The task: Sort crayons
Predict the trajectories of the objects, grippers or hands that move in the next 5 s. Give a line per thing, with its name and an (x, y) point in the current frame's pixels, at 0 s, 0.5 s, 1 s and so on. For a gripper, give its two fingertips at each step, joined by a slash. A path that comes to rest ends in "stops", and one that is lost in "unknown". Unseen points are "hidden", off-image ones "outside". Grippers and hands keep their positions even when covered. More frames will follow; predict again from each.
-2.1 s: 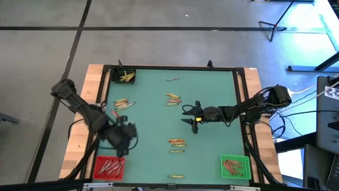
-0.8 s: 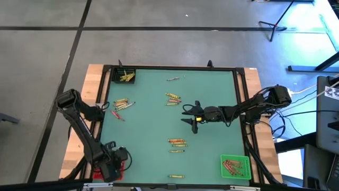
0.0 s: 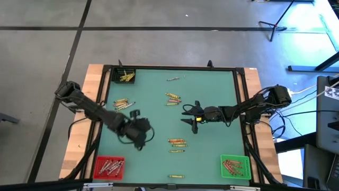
robot's left gripper: (147, 125)/(147, 130) (158, 102)/(158, 106) (162, 79)/(163, 83) (165, 75)/(166, 78) (171, 76)/(172, 79) (169, 78)/(169, 81) (169, 79)/(169, 82) (169, 81)/(169, 81) (166, 80)/(166, 80) (155, 94)/(155, 94) (140, 118)/(140, 118)
robot's right gripper: (181, 119)/(182, 114) (183, 120)/(184, 115) (188, 117)/(189, 111) (189, 117)/(191, 112) (189, 116)/(191, 111) (189, 116)/(191, 110) (189, 115)/(191, 109) (188, 114)/(190, 109) (188, 115)/(190, 109) (188, 116)/(190, 110) (185, 117)/(187, 112)

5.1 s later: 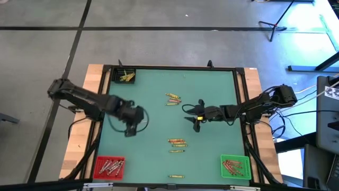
silver crayon: hidden (126, 149) hidden hidden (113, 168) stops
robot's left gripper: (137, 123)/(137, 123) (118, 151)/(118, 151) (104, 170)/(104, 171) (119, 160)/(120, 165) (148, 140)/(148, 144) (158, 131)/(157, 135) (160, 113)/(160, 117) (160, 108)/(160, 112) stops
robot's right gripper: (184, 117)/(186, 112) (182, 127)/(182, 121) (181, 129)/(181, 123) (182, 129)/(181, 123) (182, 118)/(184, 112) (182, 105)/(184, 100) (180, 94)/(182, 90) (175, 97)/(177, 93) (176, 96)/(179, 92) (178, 96)/(178, 95) (179, 93)/(179, 93)

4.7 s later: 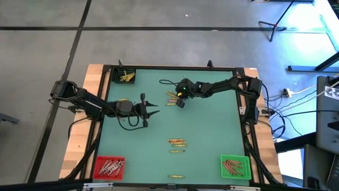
gold crayon: (174, 94) (174, 95) (171, 100) (169, 105) (167, 108) (166, 106) (144, 87) hidden hidden hidden (130, 77)
robot's left gripper: (160, 106)/(160, 110) (160, 106)/(160, 110) (160, 104)/(161, 110) (165, 105)/(165, 112) (168, 107)/(168, 111) (168, 109)/(168, 109) (148, 86)/(148, 86) (129, 71)/(129, 71) (130, 71)/(132, 73) (150, 90)/(151, 93) (155, 99)/(155, 103)
robot's right gripper: (178, 95)/(179, 95) (179, 95)/(179, 95) (172, 105)/(172, 105) (170, 109)/(170, 109) (170, 109)/(170, 109) (170, 111)/(170, 108) (176, 112)/(177, 106) (176, 111)/(177, 105) (176, 111)/(177, 105) (175, 106)/(177, 100) (177, 97)/(179, 92)

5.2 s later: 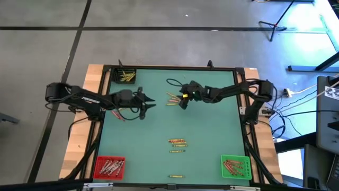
gold crayon: (172, 95) (172, 95) (172, 95) (172, 95) (172, 95) (171, 96) (168, 99) (166, 103) (164, 106) (161, 108) (147, 94)
robot's left gripper: (156, 101)/(156, 105) (157, 101)/(157, 105) (156, 101)/(157, 104) (156, 101)/(157, 104) (157, 100)/(157, 104) (157, 99)/(157, 103) (156, 98)/(157, 104) (159, 104)/(159, 110) (160, 108)/(159, 111) (159, 109)/(159, 109) (157, 102)/(157, 102)
robot's right gripper: (177, 96)/(179, 92) (175, 98)/(177, 93) (174, 95)/(177, 91) (175, 97)/(177, 93) (176, 97)/(176, 96) (175, 97)/(175, 96) (170, 101)/(170, 101) (165, 108)/(165, 107) (164, 109)/(164, 108) (163, 109)/(163, 109) (172, 109)/(173, 103)

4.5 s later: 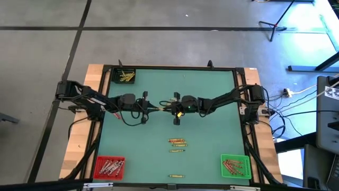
gold crayon: (162, 109) (148, 95) (134, 81) hidden hidden (126, 74) stops
robot's left gripper: (159, 109)/(159, 109) (157, 103)/(157, 104) (142, 82)/(142, 83) (130, 75)/(131, 75) (124, 72)/(126, 73) (150, 87)/(151, 90) (162, 97)/(162, 100) (164, 101)/(165, 104) stops
robot's right gripper: (163, 109)/(163, 109) (170, 109)/(171, 103) (177, 106)/(179, 100) (176, 107)/(178, 101) (176, 107)/(178, 101) (175, 102)/(177, 96) (177, 98)/(179, 92) (178, 99)/(180, 93) (178, 100)/(180, 95) (178, 101)/(179, 98) (178, 99)/(179, 99)

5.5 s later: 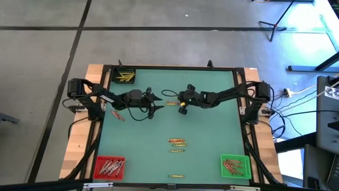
gold crayon: (177, 97) (171, 105) (167, 111) (167, 112) (159, 105) (148, 94) hidden hidden hidden hidden (119, 79)
robot's left gripper: (164, 100)/(164, 106) (164, 104)/(164, 111) (166, 110)/(165, 115) (166, 112)/(166, 113) (164, 109)/(164, 109) (139, 80)/(139, 81) (125, 73)/(125, 73) (124, 73)/(126, 76) (147, 91)/(148, 95) (150, 95)/(151, 99) (150, 95)/(151, 98)
robot's right gripper: (178, 98)/(178, 98) (173, 106)/(173, 106) (169, 111)/(169, 111) (168, 112)/(168, 112) (172, 113)/(172, 107) (176, 110)/(178, 104) (177, 110)/(178, 104) (176, 108)/(178, 102) (177, 97)/(180, 92) (178, 102)/(179, 98) (177, 102)/(178, 99)

